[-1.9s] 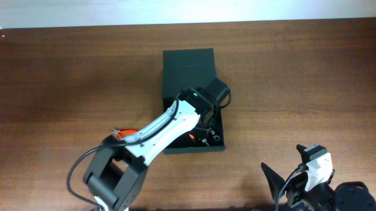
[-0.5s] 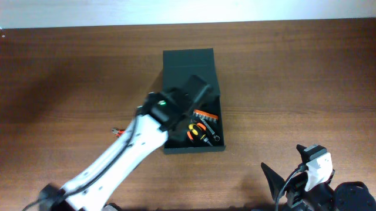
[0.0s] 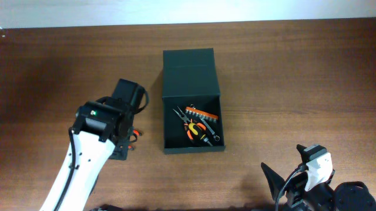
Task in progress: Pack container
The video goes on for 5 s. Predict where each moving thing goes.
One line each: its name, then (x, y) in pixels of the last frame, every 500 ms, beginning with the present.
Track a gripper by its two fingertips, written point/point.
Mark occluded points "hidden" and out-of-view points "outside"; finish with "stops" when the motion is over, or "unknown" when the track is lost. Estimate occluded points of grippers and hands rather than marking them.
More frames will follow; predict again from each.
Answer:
red-handled cutters: (126, 137) (126, 137) (126, 137) (126, 137) (125, 134) (128, 127) (132, 120) hidden (193, 129) (190, 130) (187, 131)
robot's left gripper: (114, 152)/(119, 120) (113, 147)/(119, 120) (125, 142)/(132, 120) (131, 137)/(137, 122) (135, 130)/(137, 127) (136, 129)/(136, 128) (151, 104)/(152, 103) (189, 106)/(190, 105) (201, 123)/(201, 122) (198, 129)/(201, 121) (192, 131)/(205, 107)

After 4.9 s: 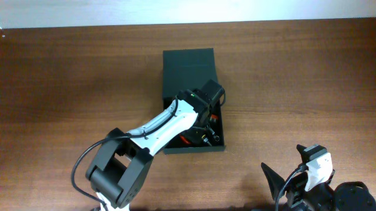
dark box with hinged lid: (192, 101) (192, 101) (192, 101) (192, 101) (192, 101) (192, 101) (192, 101) (192, 101) (192, 101) (192, 99) (192, 92)
robot's left gripper: (194, 135)/(203, 113) (176, 110)/(203, 93) (152, 117)/(186, 113) (144, 128)/(180, 126) (134, 112)/(166, 104) (127, 86)/(132, 82) (139, 86)/(139, 86) (149, 95)/(149, 95) (162, 96)/(162, 96) (168, 89)/(168, 89) (167, 79)/(167, 79)
robot's right gripper: (263, 164)/(294, 147) (263, 164)/(294, 147) (263, 164)/(294, 147) (259, 167)/(289, 148) (244, 132)/(277, 115) (226, 65)/(241, 60) (247, 64)/(247, 64) (236, 84)/(236, 84) (229, 89)/(229, 89) (215, 87)/(215, 87) (214, 81)/(214, 81)

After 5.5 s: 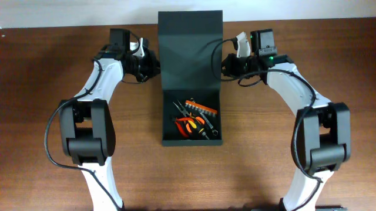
dark box with hinged lid: (192, 79) (192, 86) (192, 100) (192, 113) (192, 118) stops
robot's left gripper: (167, 67)/(167, 67) (167, 74)/(167, 74) (159, 85)/(159, 85) (154, 90)/(156, 90) (135, 79)/(161, 75) (120, 86)/(151, 89) (118, 130)/(149, 138) (121, 148)/(151, 158) (111, 146)/(143, 153) (91, 142)/(127, 145) (101, 149)/(132, 149)
robot's right gripper: (217, 67)/(217, 67) (220, 69)/(220, 69) (225, 88)/(225, 88) (232, 96)/(232, 96) (241, 92)/(271, 85) (260, 119)/(293, 106) (272, 162)/(307, 145) stops

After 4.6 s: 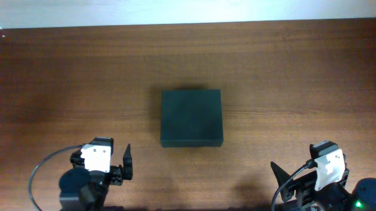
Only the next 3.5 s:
robot's left gripper: (93, 144)/(128, 147) (104, 151)/(134, 150) (105, 156)/(134, 152) stops
robot's right gripper: (272, 163)/(307, 147) (272, 163)/(307, 147) (272, 163)/(307, 147) (272, 163)/(307, 147) (273, 155)/(309, 141) (258, 151)/(288, 143) (265, 150)/(294, 150) (265, 151)/(294, 152)

